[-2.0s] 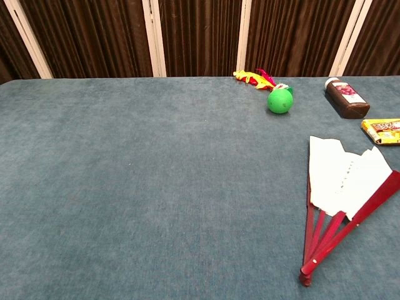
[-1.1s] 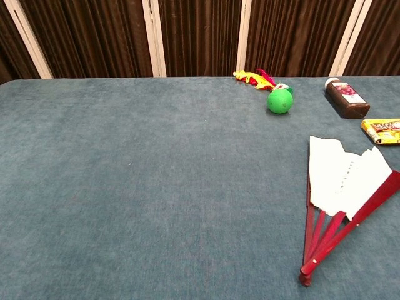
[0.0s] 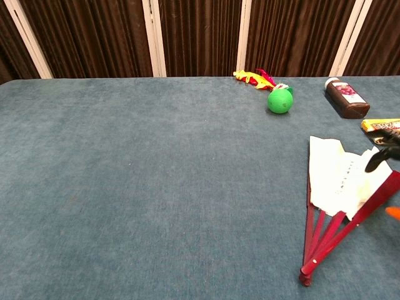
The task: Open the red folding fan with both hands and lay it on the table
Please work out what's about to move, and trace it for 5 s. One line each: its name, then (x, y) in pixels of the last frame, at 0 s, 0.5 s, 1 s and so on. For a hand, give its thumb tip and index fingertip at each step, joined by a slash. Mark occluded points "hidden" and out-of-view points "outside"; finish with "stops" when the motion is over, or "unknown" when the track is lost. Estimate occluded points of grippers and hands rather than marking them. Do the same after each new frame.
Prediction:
red folding fan: (342, 194) (342, 194) (342, 194) (340, 191) (339, 184) (346, 153) (330, 112) (299, 57) (233, 33) (145, 48) (102, 61)
left robot hand: outside outside outside outside outside outside outside outside outside (31, 146)/(39, 61) (73, 152)/(78, 77)
right robot hand: (386, 210)/(367, 171) (370, 226)/(354, 194) (360, 221)/(351, 198) (359, 214)/(356, 202) (361, 197)/(358, 186) (364, 155)/(367, 148) (353, 103)/(355, 93) (316, 40)/(318, 30) (243, 6)/(246, 0) (145, 15)/(151, 4) (70, 25)/(82, 6)

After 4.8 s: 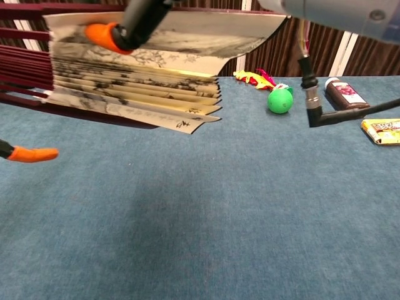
red folding fan: (109, 63) (91, 57) (104, 58) (118, 55) (136, 49) (151, 42) (159, 36) (181, 56) (187, 75) (186, 86) (191, 95)
left robot hand: (57, 152)/(65, 75) (97, 151)/(98, 81) (116, 133)/(111, 95) (122, 115)/(114, 91) (106, 106)/(96, 85) (69, 89)/(59, 65) (28, 66)/(21, 42) (17, 66)/(13, 47) (13, 68)/(11, 52) (12, 69)/(10, 54) (13, 75)/(21, 46)
right robot hand: (87, 31)/(97, 9) (45, 16)/(59, 0) (60, 14)/(73, 0) (87, 7)/(100, 0) (145, 1)/(156, 0) (214, 0)/(222, 0) (274, 0)/(279, 0) (286, 26)/(290, 16) (287, 55)/(290, 41) (286, 76)/(288, 63) (292, 91)/(294, 79)

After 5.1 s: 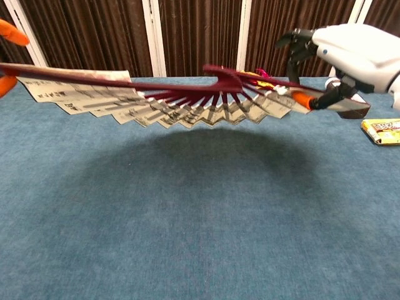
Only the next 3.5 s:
red folding fan: (191, 98) (231, 152) (261, 142) (288, 134) (270, 151) (260, 161) stops
left robot hand: (15, 78)/(28, 43) (8, 108)/(19, 29) (0, 130)/(12, 51) (3, 142)/(18, 64) (15, 155)/(30, 80) (17, 156)/(30, 81) outside outside
right robot hand: (292, 95)/(294, 84) (324, 116)/(296, 75) (356, 101)/(327, 61) (383, 91)/(350, 54) outside outside outside outside

